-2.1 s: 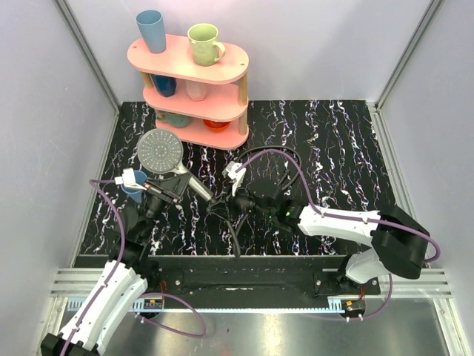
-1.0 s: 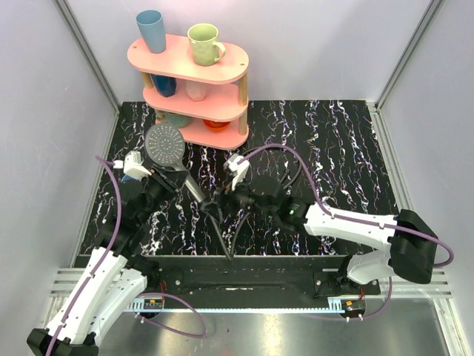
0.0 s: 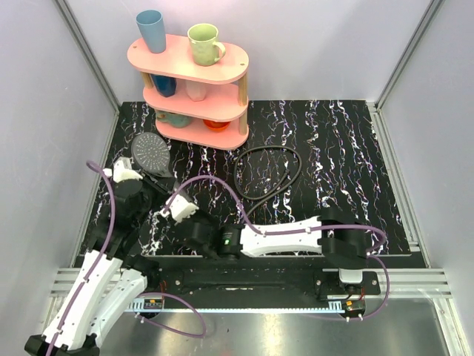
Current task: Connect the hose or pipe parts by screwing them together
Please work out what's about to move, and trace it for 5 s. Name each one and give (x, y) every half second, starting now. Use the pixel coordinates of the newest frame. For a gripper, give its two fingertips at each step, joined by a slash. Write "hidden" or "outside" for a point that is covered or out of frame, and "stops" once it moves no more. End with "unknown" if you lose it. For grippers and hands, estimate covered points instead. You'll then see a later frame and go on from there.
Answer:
grey shower head: (161, 163) (167, 162) (170, 158) (170, 160) (166, 161) (165, 163) (167, 161) (171, 158) (171, 160) (166, 163) (165, 166)
left gripper: (176, 179)/(169, 185) (186, 178)/(181, 185) (188, 176)/(182, 184) (185, 178)/(179, 185) (180, 178)/(173, 185) (181, 179)/(175, 186) (187, 177)/(182, 184) (189, 176)/(183, 183) (185, 178)/(178, 185) (180, 179)/(173, 186) (180, 182)/(174, 188)
right gripper: (186, 216)/(199, 208) (201, 214)/(210, 203) (202, 209)/(214, 205) (198, 206)/(214, 208) (188, 216)/(201, 208) (194, 216)/(205, 207) (205, 216)/(213, 205) (205, 211)/(215, 206) (199, 207)/(212, 207) (187, 216)/(200, 208) (189, 216)/(202, 208)

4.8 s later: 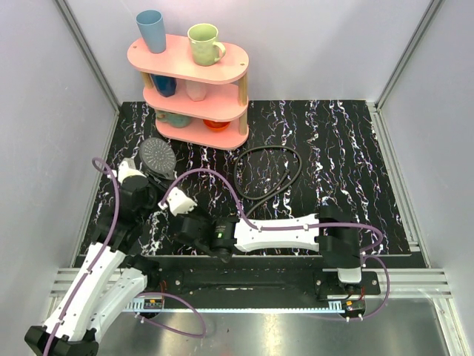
grey shower head: (164, 166) (166, 165) (168, 162) (170, 158) (175, 161) (171, 165) (170, 167) (171, 163) (174, 159) (178, 163) (176, 166)
left gripper: (178, 182)/(171, 188) (183, 182)/(178, 188) (187, 177)/(182, 185) (190, 174)/(184, 182) (189, 178)/(182, 185) (184, 181)/(177, 188) (182, 182)/(176, 189) (188, 179)/(182, 186) (194, 177)/(187, 184) (192, 181)/(185, 187) (188, 183)/(182, 189)
right gripper: (184, 217)/(198, 210) (196, 215)/(208, 206) (201, 215)/(210, 204) (201, 215)/(210, 204) (204, 207)/(223, 215) (192, 219)/(206, 212) (190, 220)/(204, 212) (199, 217)/(209, 207) (205, 213)/(214, 204) (200, 215)/(211, 207) (196, 219)/(209, 210)

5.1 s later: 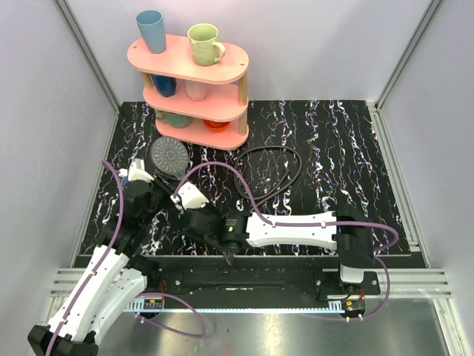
grey shower head: (175, 166) (171, 169) (169, 166) (173, 166) (168, 169) (165, 170) (167, 165) (171, 165) (175, 163) (174, 166) (176, 168)
right gripper: (195, 220)/(208, 211) (207, 218)/(217, 209) (209, 215)/(219, 206) (210, 208)/(230, 213) (197, 220)/(209, 212) (195, 221)/(208, 212) (203, 215)/(213, 205) (206, 215)/(215, 205) (200, 212)/(212, 204) (196, 218)/(208, 210) (198, 221)/(212, 216)

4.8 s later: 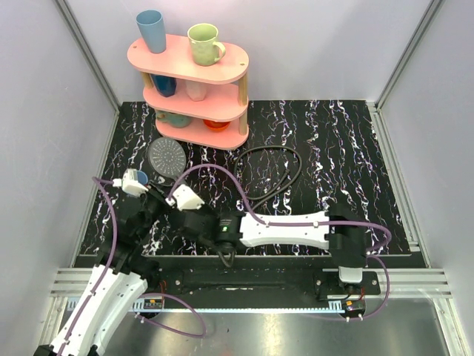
grey shower head: (173, 168) (183, 168) (186, 169) (193, 173) (199, 181) (200, 183) (198, 182) stops
dark flexible hose: (258, 194) (258, 194) (258, 195) (257, 198) (256, 201) (255, 201) (254, 200) (255, 195) (269, 184) stops
left gripper: (186, 185)/(180, 191) (195, 185)/(190, 191) (196, 186)/(191, 193) (200, 188)/(194, 196) (203, 192)/(197, 199) (204, 188)/(197, 197) (202, 176)/(194, 189) (197, 167)/(189, 185) (193, 172)/(184, 191) (197, 181)/(183, 205) (192, 190)/(176, 216)
right gripper: (196, 220)/(208, 212) (204, 223)/(219, 224) (208, 222)/(224, 221) (236, 221)/(239, 198) (248, 222)/(247, 194) (252, 219)/(253, 198) (255, 217)/(259, 208) (263, 205)/(270, 207) (283, 185)/(290, 186) (292, 177)/(298, 156) (306, 188)/(317, 208)

